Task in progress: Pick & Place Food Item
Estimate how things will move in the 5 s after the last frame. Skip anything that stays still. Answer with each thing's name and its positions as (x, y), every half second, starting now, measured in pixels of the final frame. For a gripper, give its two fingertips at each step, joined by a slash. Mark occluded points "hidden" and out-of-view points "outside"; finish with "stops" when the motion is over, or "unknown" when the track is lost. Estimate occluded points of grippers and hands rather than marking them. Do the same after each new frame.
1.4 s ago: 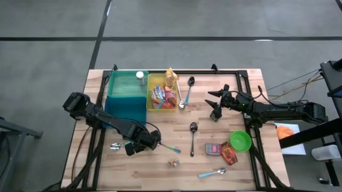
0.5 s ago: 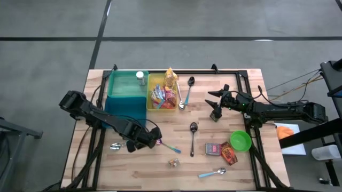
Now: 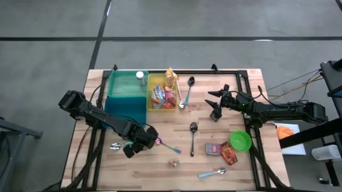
clear jar with green contents: hidden hidden hidden (149, 112) (146, 107) (143, 100) (139, 85) (134, 73) hidden hidden hidden
robot's left gripper: (144, 148)/(149, 144) (146, 140)/(153, 136) (149, 124)/(155, 124) (144, 109)/(148, 112) (141, 103)/(145, 110) (142, 102)/(145, 108) (137, 82)/(142, 86) (130, 75)/(136, 76) (135, 81)/(141, 81) (137, 85)/(143, 85) (137, 88)/(143, 89)

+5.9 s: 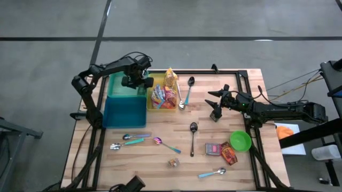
robot's left gripper: (135, 89)/(145, 89) (136, 88)/(146, 89) (137, 84)/(148, 86) (143, 89)/(152, 96) (153, 105)/(161, 113) (168, 132)/(173, 143) (175, 148)/(178, 161) (179, 154)/(182, 167) (177, 154)/(180, 167) stops

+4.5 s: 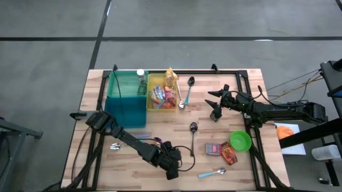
small clear jar with brown contents: hidden hidden hidden hidden hidden (175, 153) (168, 128) hidden (151, 102) hidden hidden
robot's left gripper: (176, 154)/(179, 167) (176, 155)/(179, 167) (176, 157)/(178, 164) (176, 157)/(177, 164) (177, 158)/(179, 165) (180, 147)/(183, 153) (169, 120)/(174, 126) (161, 101)/(167, 106) (147, 95)/(154, 98) (131, 87)/(138, 89) (128, 82)/(134, 82)

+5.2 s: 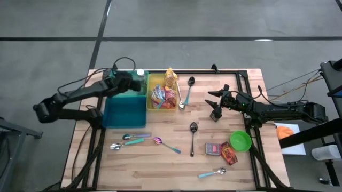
robot's left gripper: (129, 82)/(134, 82) (127, 83)/(132, 84) (129, 85)/(134, 86) (130, 86)/(135, 86) (130, 86)/(137, 86) (130, 85)/(138, 86) (131, 81)/(138, 82) (137, 79)/(144, 83) (149, 89)/(153, 98) (153, 99)/(153, 110) (144, 99)/(144, 110)

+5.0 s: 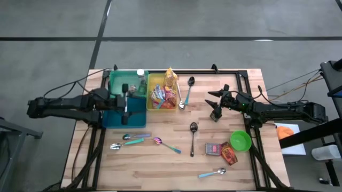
robot's right gripper: (205, 100)/(207, 93) (205, 100)/(207, 93) (205, 100)/(207, 93) (205, 100)/(207, 93) (205, 100)/(207, 93) (205, 100)/(207, 93) (205, 99)/(208, 92) (205, 100)/(207, 95) (204, 102)/(206, 97) (213, 104)/(217, 99) (221, 109)/(226, 104)

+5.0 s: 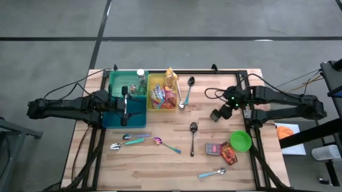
dark spice jar with black lid: (215, 115) (215, 115) hidden hidden hidden hidden hidden hidden (199, 110) (185, 109) (176, 113)
robot's right gripper: (221, 110)/(225, 105) (216, 114)/(221, 108) (214, 118)/(221, 109) (212, 121)/(219, 111) (211, 120)/(218, 111) (213, 118)/(216, 113) (213, 117)/(215, 114) (211, 116)/(212, 113) (199, 112)/(200, 109) (185, 111)/(186, 107) (177, 115)/(177, 111)

